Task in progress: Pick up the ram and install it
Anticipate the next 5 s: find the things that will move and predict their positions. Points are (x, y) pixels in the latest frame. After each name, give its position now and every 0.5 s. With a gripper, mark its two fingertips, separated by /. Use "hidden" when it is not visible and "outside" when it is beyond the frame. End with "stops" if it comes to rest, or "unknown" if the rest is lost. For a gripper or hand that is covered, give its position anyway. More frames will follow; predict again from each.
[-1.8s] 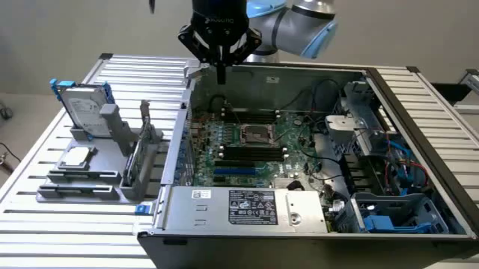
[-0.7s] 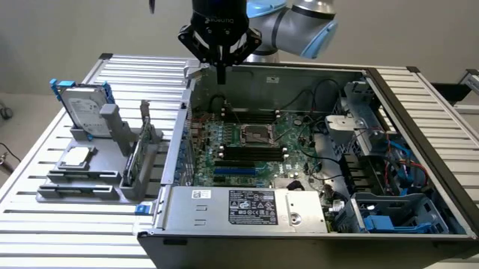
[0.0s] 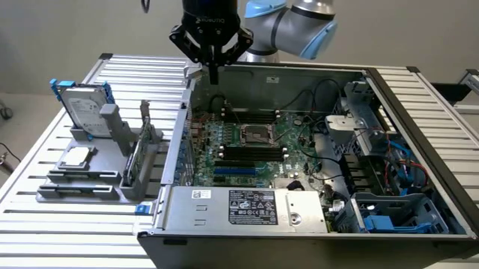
gripper: (214, 81)/(214, 81) (201, 81)/(201, 81) (188, 82)/(188, 82) (177, 84)/(177, 84) (167, 87)/(167, 87) (155, 89)/(155, 89) (142, 92)/(142, 92) (130, 94)/(130, 94) (119, 96)/(118, 96) (108, 98)/(108, 98) (98, 101)/(98, 101)

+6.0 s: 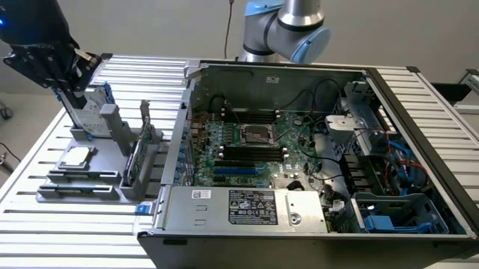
gripper: (81, 105)/(81, 105) (74, 107)/(74, 107) (69, 109)/(69, 109) (66, 111)/(65, 111) (63, 113)/(63, 113) (60, 115)/(60, 115) (58, 118)/(58, 118) (56, 122)/(55, 122) (54, 126)/(54, 126) (53, 130)/(53, 130) (53, 134)/(53, 134)

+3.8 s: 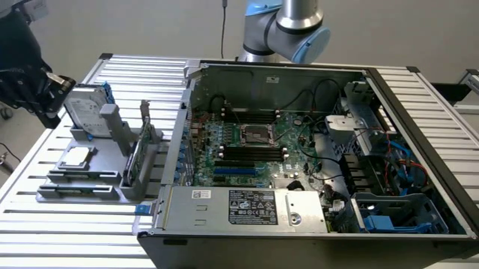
gripper: (55, 124)/(54, 124) (53, 128)/(53, 128) (54, 132)/(53, 132) (51, 134)/(50, 134) (51, 134)/(50, 134) (51, 134)/(50, 134) (51, 134)/(50, 134) (50, 134)/(50, 134) (50, 136)/(49, 136) stops

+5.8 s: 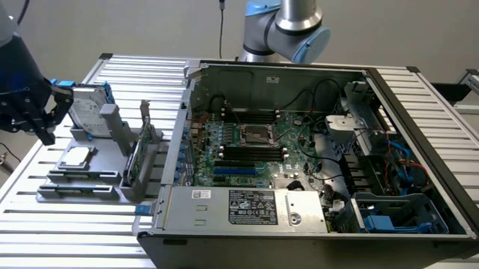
gripper: (51, 141)/(50, 141) (51, 142)/(51, 142) (52, 143)/(51, 144) (52, 145)/(52, 145) (52, 146)/(52, 146) (53, 147)/(53, 147) (54, 148)/(53, 148) (55, 149)/(54, 150) (56, 150)/(56, 151) stops

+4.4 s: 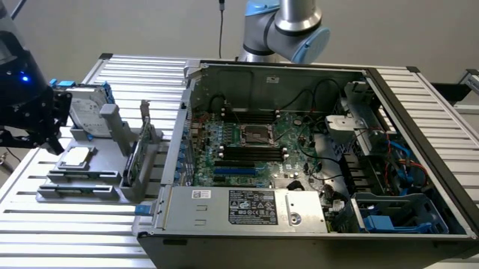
gripper: (57, 151)/(56, 152) (58, 152)/(58, 153) (60, 153)/(60, 154) (62, 154)/(62, 154) (64, 152)/(60, 159) (66, 155)/(58, 167) (67, 160)/(59, 173) (68, 165)/(61, 177) (70, 168)/(63, 180) (71, 171)/(66, 183) (72, 174)/(66, 186)

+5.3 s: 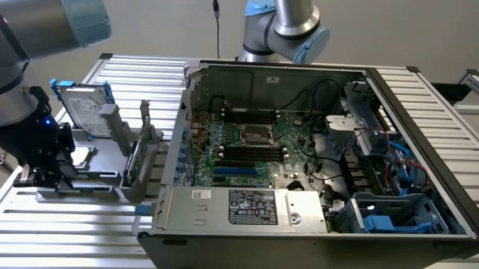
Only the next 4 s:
gripper: (72, 175)/(66, 188) (73, 178)/(68, 190) (75, 180)/(70, 192) (76, 181)/(71, 193) stops

